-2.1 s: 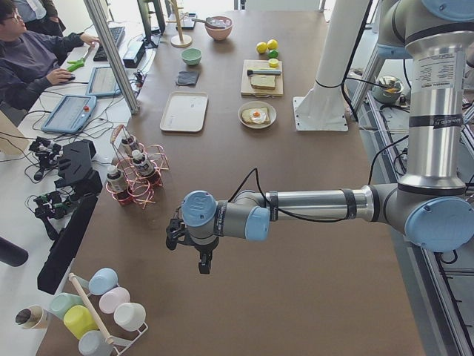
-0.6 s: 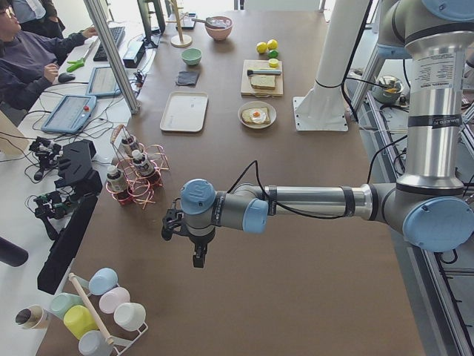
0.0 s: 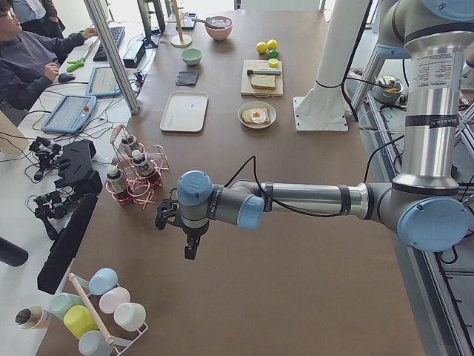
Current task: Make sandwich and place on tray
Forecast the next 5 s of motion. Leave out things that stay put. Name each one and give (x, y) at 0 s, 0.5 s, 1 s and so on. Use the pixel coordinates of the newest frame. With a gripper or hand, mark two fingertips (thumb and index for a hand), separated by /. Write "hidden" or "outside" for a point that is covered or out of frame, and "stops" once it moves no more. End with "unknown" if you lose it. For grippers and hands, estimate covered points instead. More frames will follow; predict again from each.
hand on the left: (56, 68)/(58, 71) (62, 69)/(63, 69) (67, 70)/(69, 68) (72, 70)/(74, 66) stops
hand on the right: (96, 36)/(98, 33) (86, 27)/(90, 24) (76, 18)/(81, 16) (66, 10)/(71, 8) (53, 17)/(55, 14) (41, 24)/(39, 20) (52, 28)/(54, 25) (65, 31)/(71, 30) (79, 36)/(88, 35) (95, 46)/(101, 41) (94, 45)/(101, 40)
robot's left gripper: (193, 255)/(200, 229) (194, 246)/(200, 221) (186, 226)/(196, 201) (175, 201)/(188, 179) (190, 172)/(199, 151) (199, 159)/(206, 140) (203, 155)/(210, 136) stops
robot's right gripper: (238, 12)/(238, 5) (236, 11)/(236, 5) (233, 10)/(232, 4) (228, 8)/(228, 3) (228, 18)/(229, 15) (234, 45)/(238, 42) (251, 66)/(255, 62) (263, 72)/(268, 68) (264, 74)/(268, 70) (264, 78)/(266, 74) (265, 78)/(266, 74)

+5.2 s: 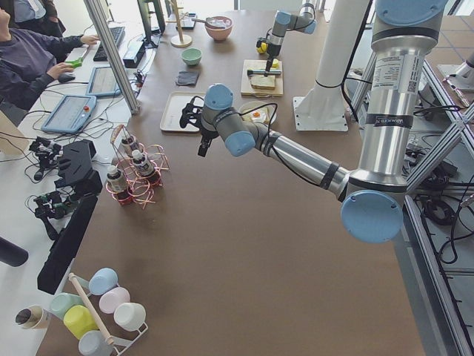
plain bread slice: (263, 82) (263, 82) (263, 82) (262, 82) (262, 82) (259, 78) (256, 74) (257, 86) (257, 97) (258, 106) (257, 111)
hand on the left: (73, 70)/(74, 67) (73, 70)/(74, 67) (72, 70)/(74, 67) (72, 70)/(73, 67) (72, 70)/(73, 67) (72, 70)/(74, 67) (73, 70)/(74, 67) outside outside outside (39, 65)/(43, 62)
hand on the right: (94, 44)/(101, 39) (95, 46)/(101, 41) (95, 42)/(100, 38) (95, 36)/(98, 33) (95, 33)/(98, 30) (92, 26)/(94, 22) (88, 19)/(90, 13) (90, 21)/(92, 16) (91, 23)/(93, 18) stops
robot's right gripper: (265, 79)/(266, 75) (267, 81)/(268, 77) (269, 82)/(270, 78) (269, 82)/(270, 79) (269, 80)/(269, 80) (266, 75)/(266, 74) (264, 70)/(264, 70) (262, 82)/(262, 82) (264, 95)/(264, 95) (264, 102)/(264, 101) (263, 105)/(263, 104)

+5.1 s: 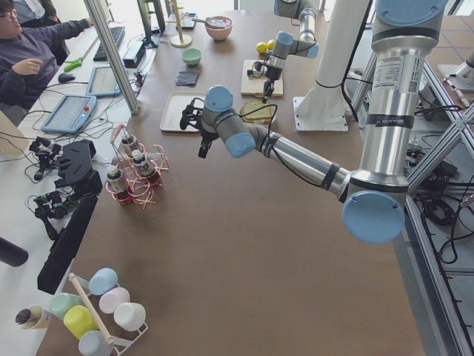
hand on the left: (39, 65)/(43, 62) (44, 64)/(48, 64) (50, 62)/(52, 66) (56, 64)/(58, 67) (61, 66)/(63, 67) (66, 67)/(68, 66) (70, 68)/(72, 65) stops
hand on the right: (92, 24)/(94, 20) (91, 23)/(93, 19) (90, 22)/(93, 19) (94, 32)/(97, 29) (95, 36)/(99, 33) (95, 37)/(99, 34) (96, 39)/(100, 36) (95, 40)/(100, 37) (95, 41)/(100, 38) (94, 45)/(99, 42) (82, 43)/(86, 40)
robot's left gripper: (203, 156)/(210, 137) (202, 156)/(210, 137) (203, 156)/(210, 137) (203, 154)/(210, 135) (210, 147)/(215, 128) (223, 138)/(226, 121) (237, 132)/(238, 116) (248, 134)/(250, 119) (256, 132)/(258, 120) (256, 132)/(257, 124) (256, 132)/(257, 127)
robot's right gripper: (263, 105)/(263, 105) (264, 106)/(263, 104) (257, 97)/(255, 93) (236, 73)/(237, 67) (225, 46)/(226, 38) (230, 19)/(229, 11) (238, 4)/outside (242, 4)/outside stops

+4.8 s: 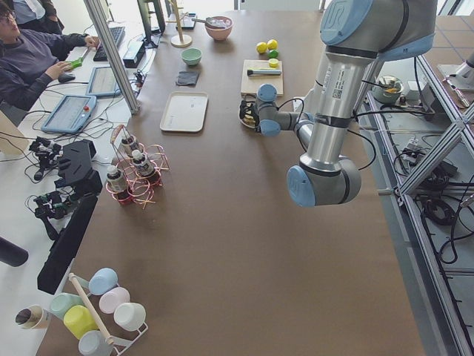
plain bread slice: (257, 111) (257, 111) (257, 111) (253, 111) (241, 110) (229, 109) (216, 107) (202, 106) (188, 105) (183, 105) (183, 105)
round white plate: (257, 115) (257, 115) (257, 114) (253, 114) (241, 112) (229, 111) (216, 110) (202, 109) (188, 108) (183, 108) (183, 108)
bread slice with fried egg: (256, 116) (256, 115) (256, 115) (252, 115) (240, 113) (229, 112) (215, 111) (201, 110) (187, 109) (182, 109) (182, 109)
hand on the right: (93, 47)/(98, 44) (69, 39)/(72, 35) (45, 31)/(45, 26) (27, 24)/(25, 18) (25, 19)/(20, 12) (22, 14)/(16, 7) (22, 14)/(16, 7) (24, 16)/(18, 9) (25, 18)/(20, 11) stops
robot's left gripper: (256, 132)/(257, 126) (256, 131)/(257, 127) (256, 132)/(257, 127) (255, 128)/(255, 128) (249, 128)/(249, 127) (234, 126)/(235, 126) (203, 127)/(203, 126) (182, 120)/(183, 120) (180, 118)/(180, 118) (179, 119)/(180, 115) (177, 124)/(180, 110)

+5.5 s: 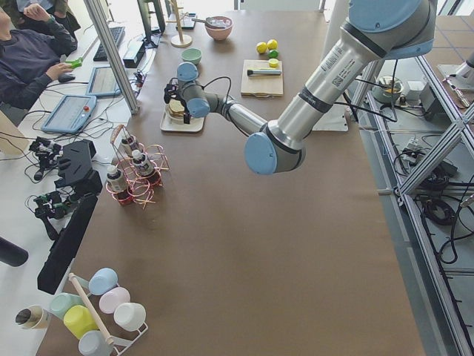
hand on the right: (29, 15)/(24, 11) (29, 15)/(24, 11) (28, 17)/(23, 13) (27, 21)/(22, 16) (35, 21)/(30, 16) (46, 19)/(43, 15) (58, 18)/(55, 14) (78, 25)/(78, 22) (94, 33)/(98, 31) stops
robot's left gripper: (188, 124)/(191, 109) (199, 134)/(203, 117) (192, 174)/(201, 155) (181, 216)/(195, 194) (193, 263)/(206, 238) (196, 270)/(206, 244) (196, 270)/(206, 243) (195, 269)/(206, 242) (197, 264)/(206, 237) stops

